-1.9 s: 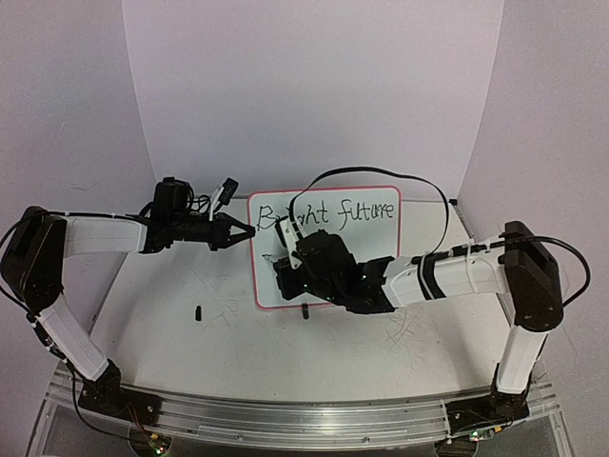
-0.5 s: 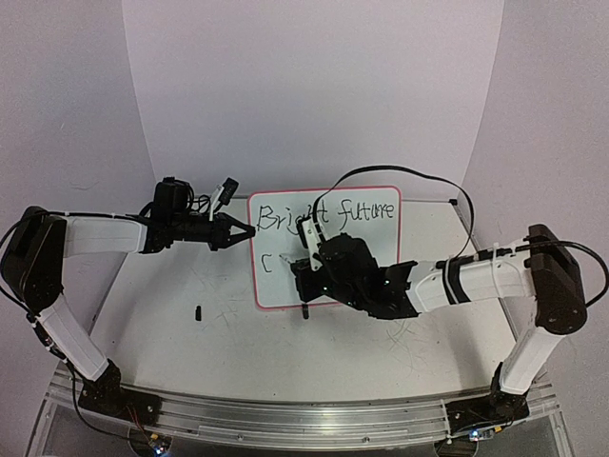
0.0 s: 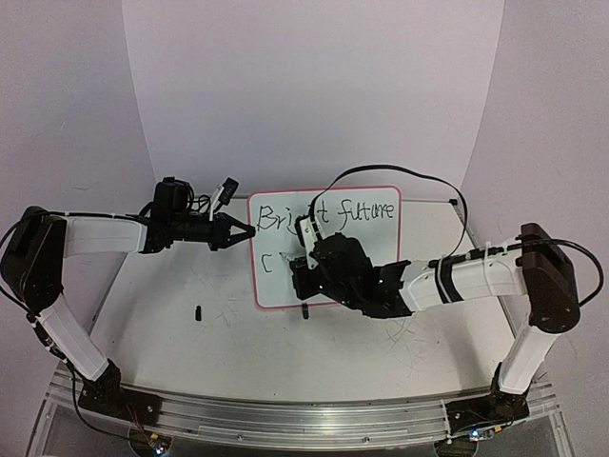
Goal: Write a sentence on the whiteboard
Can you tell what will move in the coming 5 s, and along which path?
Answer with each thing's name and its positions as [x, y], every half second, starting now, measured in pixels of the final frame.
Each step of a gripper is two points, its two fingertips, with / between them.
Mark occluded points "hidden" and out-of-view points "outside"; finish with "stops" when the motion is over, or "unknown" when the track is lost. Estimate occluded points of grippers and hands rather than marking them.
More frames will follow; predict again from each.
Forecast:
whiteboard marker: [296, 263] [292, 264] [290, 270] [293, 278] [294, 276] [294, 267] [294, 262] [295, 261] [297, 268] [301, 271] [302, 256]
right gripper: [289, 263]/[294, 259] [285, 264]/[289, 260] [284, 270]/[288, 266] [286, 278]/[291, 274] [287, 275]/[291, 272] [287, 267]/[291, 263] [287, 263]/[291, 258] [288, 262]/[292, 258] [290, 269]/[295, 265] [294, 271]/[299, 267] [295, 255]/[300, 252]

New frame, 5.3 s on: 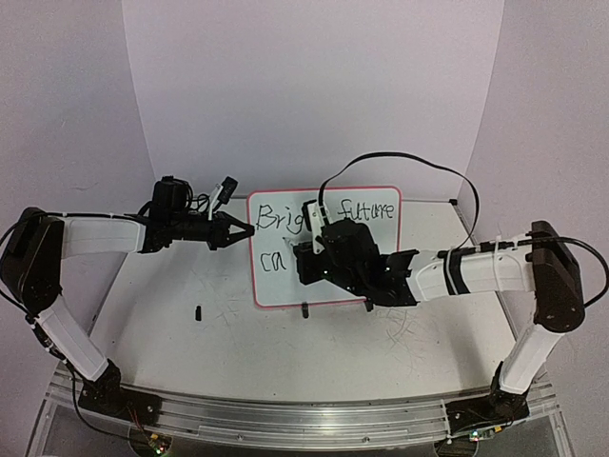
whiteboard marker: [300, 249] [299, 251] [304, 272] [309, 269] [306, 250] [305, 252] [307, 267] [309, 274] [310, 275] [319, 268] [320, 261]
right gripper: [292, 248]/[297, 245] [292, 250]/[296, 246] [297, 272]/[301, 268] [303, 270]/[307, 265] [300, 249]/[304, 246] [298, 251]/[303, 248] [301, 266]/[305, 263] [303, 274]/[306, 269] [304, 275]/[308, 271] [312, 268]/[317, 264] [313, 261]/[317, 257]

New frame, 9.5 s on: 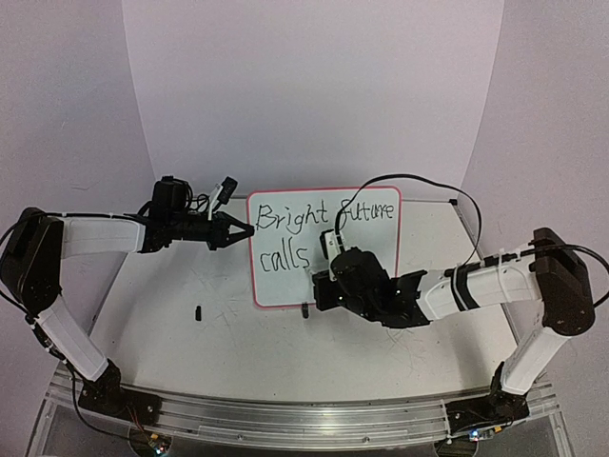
whiteboard marker: [319, 276] [323, 272] [325, 271] [327, 275] [326, 275] [325, 277] [349, 249] [393, 208] [412, 201] [416, 194] [395, 204]
left gripper: [253, 228]/[253, 233] [253, 228]/[253, 233] [253, 228]/[253, 233] [253, 228]/[253, 233] [253, 228]/[253, 233] [253, 228]/[253, 233] [253, 228]/[253, 233] [251, 230]/[251, 235] [248, 224]/[248, 230] [200, 203]/[202, 209] [196, 278]/[199, 285]
right gripper: [312, 276]/[316, 272] [317, 272]/[320, 268] [320, 271]/[324, 268] [321, 274]/[324, 270] [320, 275]/[324, 271] [319, 277]/[323, 273] [342, 247]/[347, 243] [387, 209]/[393, 205] [406, 202]/[413, 199] [409, 195]/[416, 191] [389, 206]/[395, 200]

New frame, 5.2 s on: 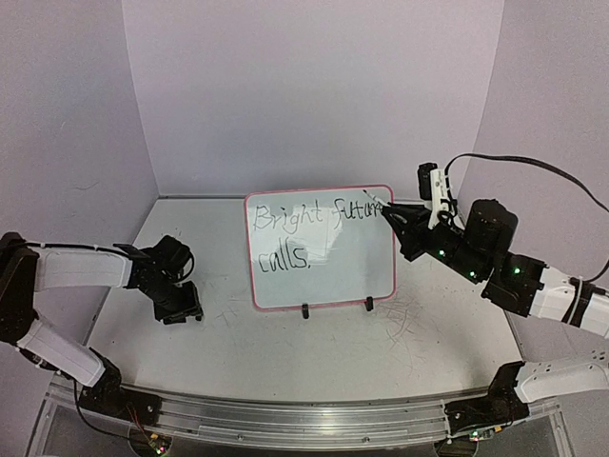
whiteboard marker: [387, 208] [386, 212] [387, 212] [388, 222] [359, 233] [327, 245] [319, 256] [322, 269] stops
left gripper: [198, 308]/[201, 316] [205, 312]/[193, 315] [201, 311]/[193, 315] [196, 292]/[190, 295] [233, 274]/[229, 278] [271, 269]/[268, 274] [269, 272]/[267, 277] stops
right gripper: [382, 210]/[387, 205] [381, 214]/[386, 209] [382, 214]/[387, 209] [382, 223]/[387, 218] [355, 236]/[359, 230] [325, 249]/[327, 243] [314, 260]/[316, 255] [311, 274]/[312, 269] stops

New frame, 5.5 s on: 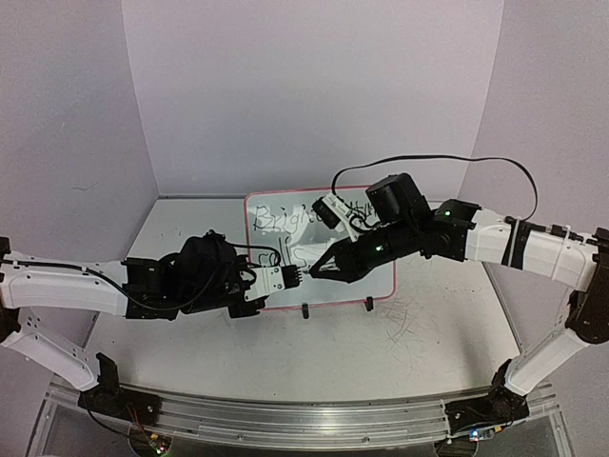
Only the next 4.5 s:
whiteboard marker: [322, 269] [319, 273] [315, 276] [308, 274] [301, 273] [290, 277] [269, 265] [214, 238] hidden hidden
left gripper: [270, 275]/[268, 280] [269, 276]/[268, 281] [269, 278]/[267, 282] [271, 275]/[269, 280] [268, 273]/[266, 278] [261, 278]/[259, 283] [251, 271]/[250, 276] [209, 269]/[214, 269] [203, 292]/[209, 294] [197, 308]/[203, 310]
right gripper: [310, 274]/[311, 268] [308, 278]/[309, 272] [303, 281]/[304, 275] [297, 280]/[298, 273] [290, 278]/[291, 271] [277, 281]/[278, 275] [311, 244]/[312, 237] [418, 135]/[421, 128] [425, 150]/[428, 144] [433, 153]/[436, 146]

